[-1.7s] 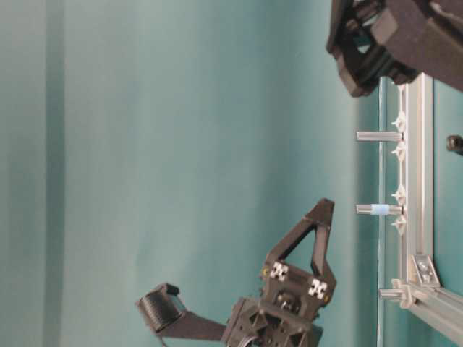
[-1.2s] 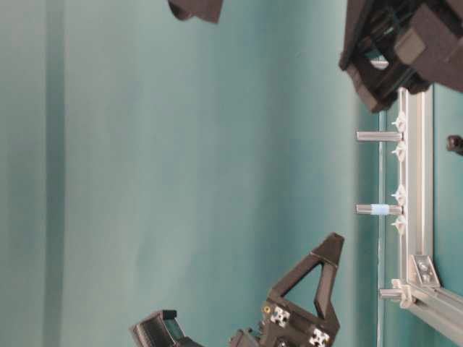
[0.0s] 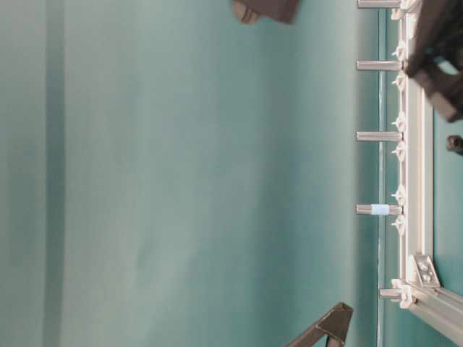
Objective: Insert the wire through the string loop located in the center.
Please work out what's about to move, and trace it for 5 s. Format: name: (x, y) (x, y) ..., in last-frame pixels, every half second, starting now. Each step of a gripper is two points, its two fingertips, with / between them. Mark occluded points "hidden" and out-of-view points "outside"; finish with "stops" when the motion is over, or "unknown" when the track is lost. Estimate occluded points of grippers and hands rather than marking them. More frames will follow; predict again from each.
left gripper: (349, 307)/(344, 304) (350, 308)/(344, 305) (351, 309)/(345, 305) (351, 309)/(346, 305) (352, 309)/(346, 306) (358, 313)/(351, 309) (359, 314)/(352, 310) stops

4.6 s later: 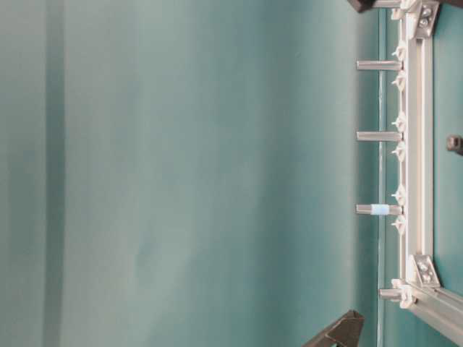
left gripper: (361, 315)/(354, 312) (362, 316)/(354, 312) (364, 317)/(356, 313) (364, 318)/(357, 313) (366, 317)/(358, 312) (367, 314)/(358, 309) (369, 312)/(359, 305) (407, 313)/(397, 306) (446, 321)/(441, 313) (462, 312)/(460, 302) (462, 294)/(451, 280)

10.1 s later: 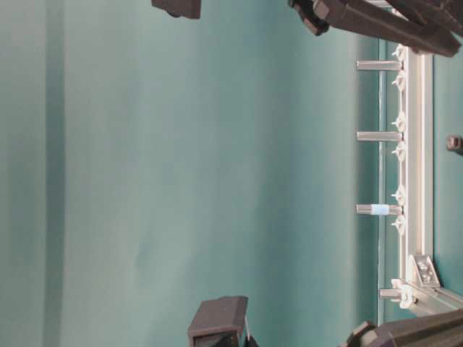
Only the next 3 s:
black wire with plug: (455, 144) (455, 144) (461, 157) (461, 154) (460, 150) stops

